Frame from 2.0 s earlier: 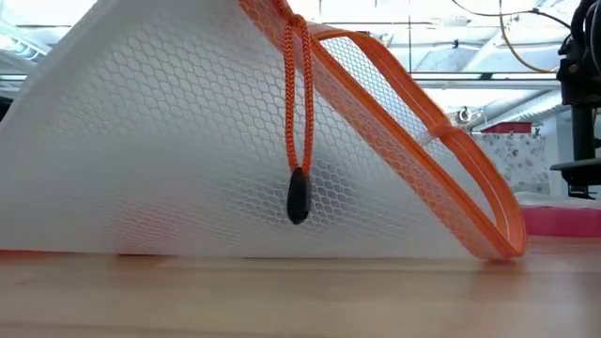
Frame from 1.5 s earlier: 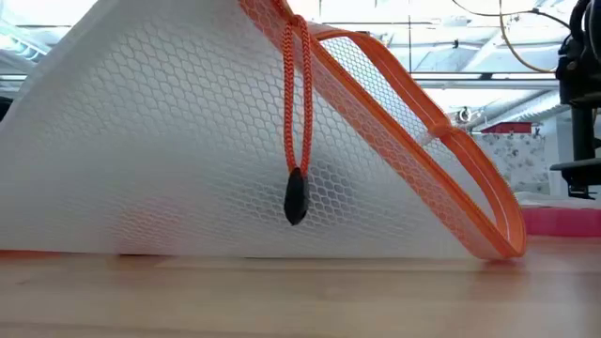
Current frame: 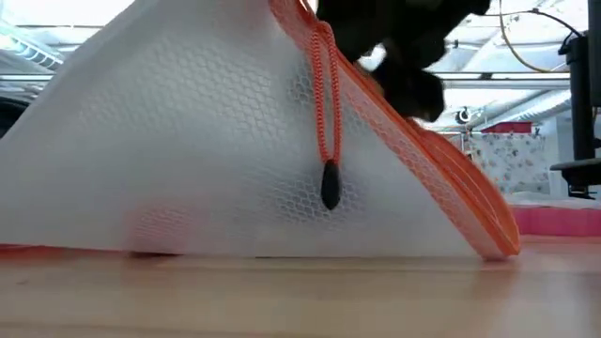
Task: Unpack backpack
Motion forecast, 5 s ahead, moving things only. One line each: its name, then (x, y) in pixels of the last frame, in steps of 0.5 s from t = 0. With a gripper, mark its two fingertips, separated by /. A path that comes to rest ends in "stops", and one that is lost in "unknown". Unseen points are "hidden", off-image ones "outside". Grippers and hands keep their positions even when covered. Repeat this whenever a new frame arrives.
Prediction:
white mesh pouch with orange zipper: (242, 148) (259, 149) (271, 148) (278, 150) (278, 150) (278, 150) (278, 150) (278, 150) (278, 150) (273, 151) (268, 152)
small brown item: (352, 99) (261, 203) (229, 223) stops
gray and white soft item: (556, 203) (556, 203) (556, 203) (556, 203) (556, 203) (556, 203) (556, 203) (562, 182) (528, 127) (463, 131) (398, 136)
right gripper: (315, 84)/(362, 117) (297, 88)/(344, 123) (408, 32)/(436, 74) (544, 97)/(572, 92) (548, 163)/(566, 182) (537, 182)/(555, 202) (533, 214)/(547, 234) (547, 201)/(554, 211) (526, 89)/(539, 111) (455, 92)/(474, 116) (385, 95)/(408, 121)

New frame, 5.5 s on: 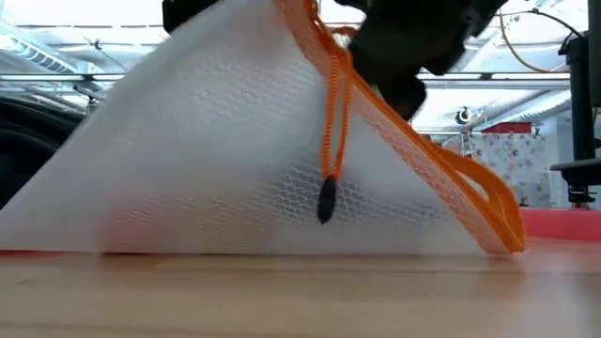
white mesh pouch with orange zipper: (263, 153) (268, 153) (274, 152) stops
gray and white soft item: (333, 141) (345, 164) (357, 188) (361, 197) stops
pink flower-shaped item: (568, 223) (568, 223) (568, 223) (568, 223) (568, 223) (568, 223) (568, 223) (568, 223) (568, 223) (568, 204) (568, 104)
left gripper: (263, 14)/(254, 23) (273, 12)/(263, 22) (283, 10)/(273, 20) stops
right gripper: (315, 99)/(343, 127) (407, 101)/(433, 113) (498, 103)/(523, 99) (537, 124)/(561, 116) (541, 158)/(566, 154) (544, 188)/(569, 189) (545, 211)/(571, 220) (547, 225)/(574, 239) (553, 225)/(582, 240) (567, 204)/(591, 219) (571, 95)/(573, 108)

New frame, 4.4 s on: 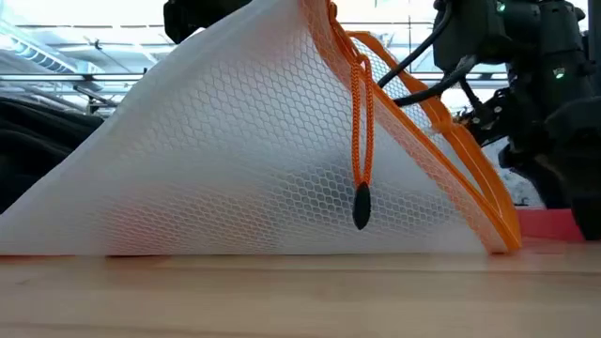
white mesh pouch with orange zipper: (276, 152) (276, 152) (280, 152) (290, 152) (297, 152) (304, 152) (306, 151) (306, 149) stops
small brown item: (231, 223) (231, 223) (236, 223) (249, 222) (258, 222) (259, 222) (256, 223) (248, 223) (241, 223) stops
gray and white soft item: (359, 197) (359, 197) (362, 197) (373, 197) (380, 198) (380, 199) (378, 200) (374, 201) (370, 202) stops
pink flower-shaped item: (568, 223) (568, 124) (534, 55) (439, 65) (369, 116) (364, 159) (361, 176) stops
left gripper: (282, 9)/(272, 19) (282, 9)/(272, 19) (289, 9)/(279, 18) (309, 6)/(298, 16) (325, 5)/(311, 14) (328, 5)/(314, 14) (320, 4)/(307, 13) (306, 3)/(295, 12) (292, 2)/(282, 10) (286, 2)/(277, 9) (286, 2)/(277, 9)
right gripper: (566, 225)/(594, 241) (570, 117)/(577, 130) (531, 40)/(531, 54) (423, 42)/(431, 56) (357, 60)/(369, 75) (370, 34)/(389, 62) (370, 20)/(389, 50) (360, 15)/(376, 38) (350, 10)/(364, 27) (336, 13)/(361, 28) (321, 22)/(364, 38)

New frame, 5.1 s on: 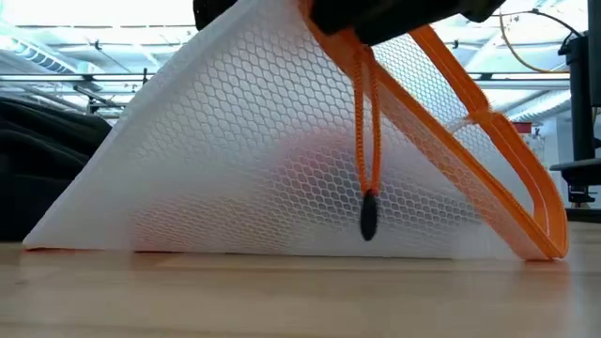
white mesh pouch with orange zipper: (306, 146) (306, 146) (306, 146) (306, 146) (306, 146) (305, 146) (300, 146) (296, 146) (299, 148) (300, 148) (333, 164)
small brown item: (238, 223) (238, 223) (238, 223) (238, 223) (238, 223) (235, 224) (231, 225) (226, 226) (227, 225) (235, 223) hidden
pink flower-shaped item: (357, 173) (357, 173) (357, 173) (357, 173) (357, 173) (357, 173) (357, 173) (359, 174) (374, 178) (404, 183) hidden
left gripper: (286, 2)/(277, 9) (281, 2)/(272, 9) (279, 2)/(270, 9) (277, 2)/(268, 9) (277, 2)/(268, 9) (277, 1)/(268, 8) (277, 0)/(268, 6) outside outside outside (239, 5)/(230, 38)
right gripper: (317, 23)/(364, 39) (349, 22)/(361, 36) (349, 26)/(361, 39) (349, 19)/(364, 36) (334, 23)/(366, 48) (336, 33)/(359, 49) (343, 41)/(355, 52) (347, 45)/(359, 57) (347, 43)/(359, 54) outside outside

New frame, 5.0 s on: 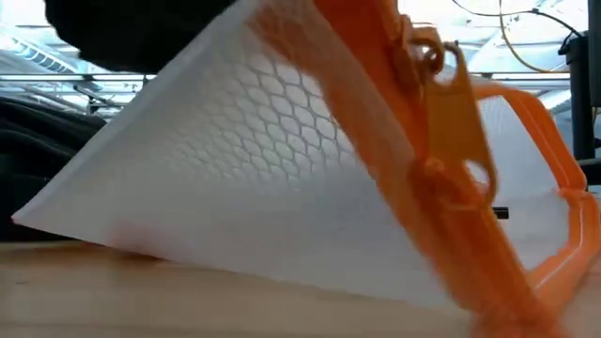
white mesh pouch with orange zipper: (333, 164) (333, 164) (334, 164) (340, 167) (344, 178) (340, 176) (339, 173) stops
pink flower-shaped item: hidden (437, 205) (437, 205) (432, 204) (412, 198) (408, 195) (407, 192) stops
left gripper: (239, 5)/(230, 38) outside (132, 93)/(240, 50) (273, 140)/(293, 83) (349, 116)/(338, 94) (345, 108)/(336, 91) (343, 102)/(335, 86) (341, 96)/(333, 82) (340, 92)/(332, 79) (338, 92)/(330, 78) outside
right gripper: outside outside outside outside outside outside outside outside (423, 94)/(438, 107) (432, 94)/(445, 106) (442, 91)/(454, 104)

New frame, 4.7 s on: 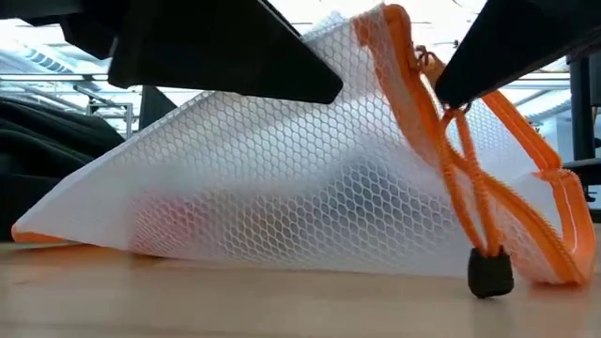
white mesh pouch with orange zipper: (338, 169) (339, 170) (340, 171) (339, 172) (338, 173) (338, 173) (338, 174) (338, 175) (338, 175) (337, 173) (329, 160)
small brown item: (254, 223) (254, 223) (254, 223) (252, 223) (252, 223) (252, 223) (252, 225) (252, 225) (252, 225) (249, 225) (239, 221)
left gripper: (336, 92)/(329, 77) outside outside (409, 17)/(404, 4) (411, 24)/(405, 11) (411, 25)/(406, 12) (405, 28)/(400, 16) (400, 32)/(396, 20) (398, 34)/(394, 21) (387, 32)/(383, 19) (361, 4)/(355, 0)
right gripper: (438, 92)/(450, 105) (445, 91)/(457, 102) (446, 88)/(458, 99) (444, 86)/(457, 98) (444, 86)/(457, 98) (444, 86)/(457, 98) (443, 65)/(447, 91) (421, 57)/(435, 90) (397, 75)/(424, 97) (421, 99)/(434, 112) (455, 124)/(471, 132)

